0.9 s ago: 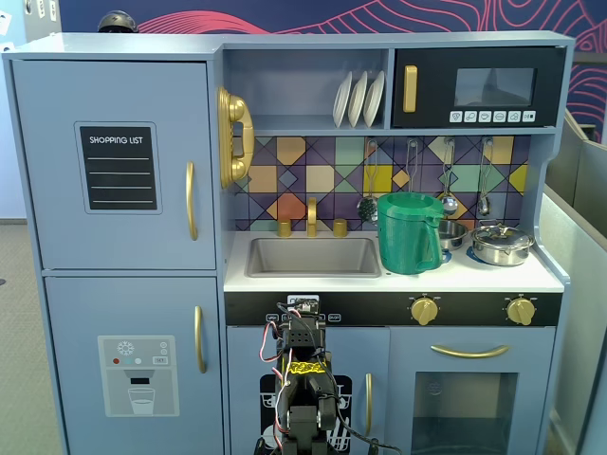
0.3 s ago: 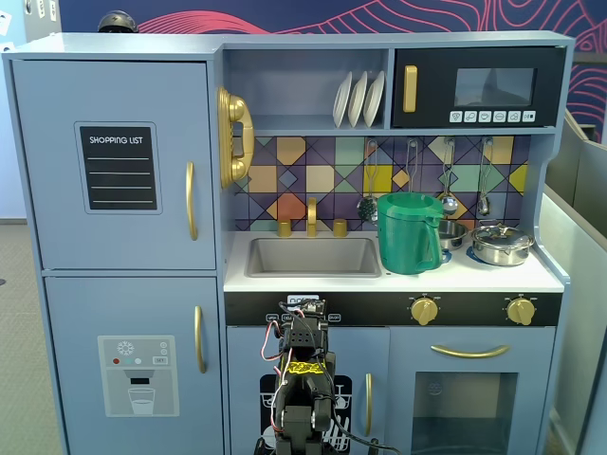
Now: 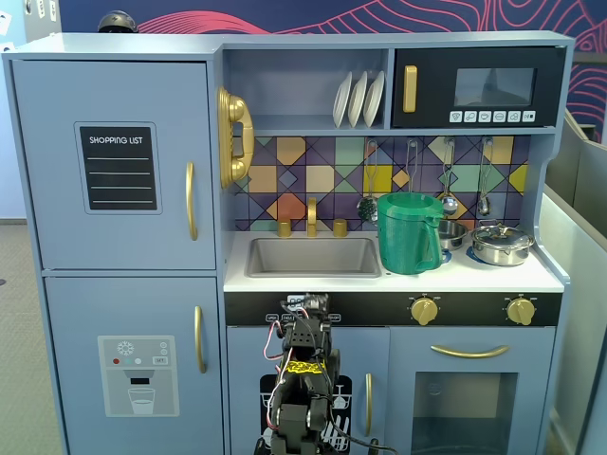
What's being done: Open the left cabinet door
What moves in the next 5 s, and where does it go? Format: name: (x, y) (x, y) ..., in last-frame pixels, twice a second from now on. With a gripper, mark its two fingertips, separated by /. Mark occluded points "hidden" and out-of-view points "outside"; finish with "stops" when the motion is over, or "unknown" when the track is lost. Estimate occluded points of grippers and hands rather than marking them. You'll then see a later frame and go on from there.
blue cabinet door with shopping list: (120, 168) (120, 168) (120, 168) (120, 168) (120, 168) (120, 168) (120, 168) (120, 168) (116, 172) (111, 175) (109, 176)
gripper: (324, 396)/(316, 395) (320, 321)/(312, 319) (308, 255)/(299, 255) (262, 223)/(253, 225) (215, 215)/(206, 220) (204, 215)/(195, 219) (204, 224)/(192, 228) (194, 218)/(181, 223) (166, 222)/(154, 230) (151, 234)/(141, 245) (191, 226)/(179, 235)

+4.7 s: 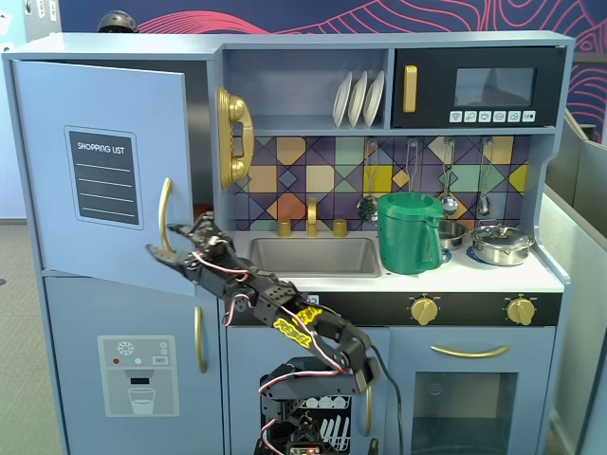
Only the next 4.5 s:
blue cabinet door with shopping list: (108, 176) (109, 176) (110, 175) (103, 179) (86, 185) (75, 188) stops
gripper: (166, 227)/(155, 238) (205, 227)/(193, 235) (224, 237)/(213, 242) (189, 231)/(179, 239) (143, 246)/(135, 258) (157, 240)/(148, 252) (275, 269)/(263, 273) (310, 368)/(297, 367) (313, 404)/(301, 402) (312, 404)/(311, 404)

